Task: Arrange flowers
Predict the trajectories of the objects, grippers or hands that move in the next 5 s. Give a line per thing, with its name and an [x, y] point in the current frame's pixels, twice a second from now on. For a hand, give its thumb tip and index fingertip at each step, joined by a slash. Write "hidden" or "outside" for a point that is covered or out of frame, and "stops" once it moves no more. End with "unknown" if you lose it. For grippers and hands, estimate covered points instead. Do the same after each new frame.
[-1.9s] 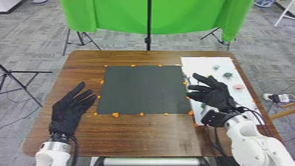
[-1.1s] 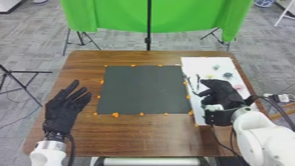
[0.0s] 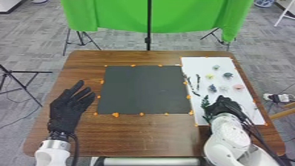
leafy green sprig: [206, 110] hidden hidden hidden hidden hidden hidden hidden [116, 101] stops
left robot hand: [94, 95]/[83, 81] [94, 95]/[83, 83] [92, 91]/[80, 77] [90, 86]/[78, 72] [88, 82]/[76, 67] [93, 66]/[81, 49] [98, 53]/[85, 34] [98, 52]/[85, 34] [94, 56]/[81, 38] [86, 71]/[72, 56] [81, 82]/[67, 67]
right robot hand: [206, 111]/[213, 104] [199, 110]/[206, 102] [181, 100]/[187, 93] [162, 91]/[167, 83] [144, 81]/[148, 74] [128, 88]/[130, 82] [114, 94]/[116, 89] [111, 94]/[113, 87] [111, 90]/[114, 79] [148, 76]/[157, 65] [217, 86]/[230, 77]

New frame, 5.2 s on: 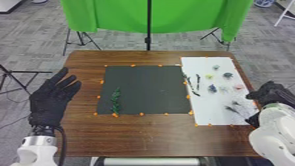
three-branched budding stem: [241, 111] [241, 111] [237, 104] [205, 92] [153, 93] [138, 99] [138, 102] [140, 103] stops
right robot hand: [246, 97]/[260, 89] [241, 116]/[252, 109] [240, 106]/[246, 102] [207, 94]/[213, 88] [154, 91]/[158, 85] [137, 97]/[140, 91] [135, 101]/[138, 95] [135, 101]/[138, 93] [155, 84]/[163, 74] [188, 76]/[198, 70] [190, 82]/[198, 77]

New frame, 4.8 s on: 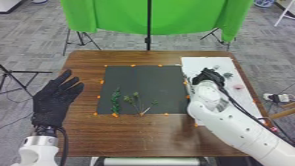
forked dark green stem: [192, 85] [192, 85] [192, 84] [190, 82] [177, 84] [165, 85] [162, 99] [162, 100] [162, 103] stops
right robot hand: [192, 83]/[200, 77] [188, 82]/[195, 78] [189, 83]/[194, 79] [192, 81]/[197, 77] [178, 82]/[185, 77] [165, 83]/[173, 78] [169, 95]/[176, 90] [170, 97]/[178, 92] [162, 99]/[172, 93] [190, 81]/[203, 75] [208, 86]/[219, 79]

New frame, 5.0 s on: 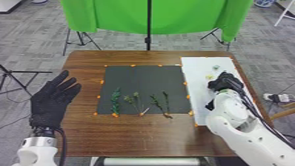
blue flower: [212, 88] hidden hidden [141, 78] [103, 89] hidden hidden [108, 104] stops
left robot hand: [80, 85]/[67, 71] [81, 85]/[68, 72] [82, 84]/[68, 70] [83, 73]/[70, 58] [92, 52]/[78, 33] [90, 52]/[76, 33] [81, 70]/[67, 54] [76, 82]/[62, 67] [77, 83]/[63, 69] [79, 80]/[64, 65] [83, 71]/[68, 55]
right robot hand: [208, 86]/[219, 79] [203, 90]/[210, 84] [193, 85]/[198, 79] [140, 82]/[143, 74] [103, 93]/[103, 85] [109, 94]/[109, 86] [133, 79]/[137, 71] [161, 74]/[168, 66] [196, 83]/[202, 78] [202, 88]/[207, 83] [164, 84]/[166, 78]

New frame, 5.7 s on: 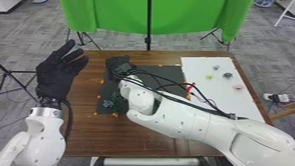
left robot hand: [88, 59]/[73, 41] [91, 57]/[77, 39] [91, 58]/[78, 41] [92, 56]/[79, 39] [92, 57]/[80, 39] [90, 60]/[77, 43] [84, 68]/[70, 52] [78, 77]/[63, 61] [75, 82]/[59, 67] [75, 83]/[59, 69] [77, 85]/[62, 71]
right robot hand: [111, 79]/[108, 72] [111, 81]/[109, 74] [111, 84]/[109, 77] [110, 85]/[111, 76] [110, 87]/[112, 78] [119, 83]/[121, 74] [140, 70]/[144, 61] [161, 57]/[166, 48] [221, 75]/[232, 68] [232, 86]/[239, 81] [231, 87]/[237, 82]

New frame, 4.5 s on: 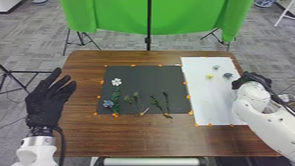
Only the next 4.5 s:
pink flower: hidden hidden [185, 70] [128, 84] hidden hidden [131, 94] stops
yellow flower: [209, 77] [209, 77] hidden [209, 77] [209, 77] [209, 77] hidden hidden hidden [165, 69]
left robot hand: [75, 83]/[59, 69] [77, 85]/[62, 71] [77, 88]/[61, 75] [77, 86]/[63, 72] [79, 84]/[64, 70] [80, 84]/[65, 70] [81, 86]/[66, 73] stops
right robot hand: [232, 86]/[239, 81] [231, 87]/[237, 82] [187, 74]/[190, 67] [130, 88]/[128, 80] [130, 91]/[127, 82] [132, 86]/[131, 76] [177, 70]/[181, 61] [205, 73]/[211, 66] [205, 80]/[209, 73] [182, 75]/[184, 68]

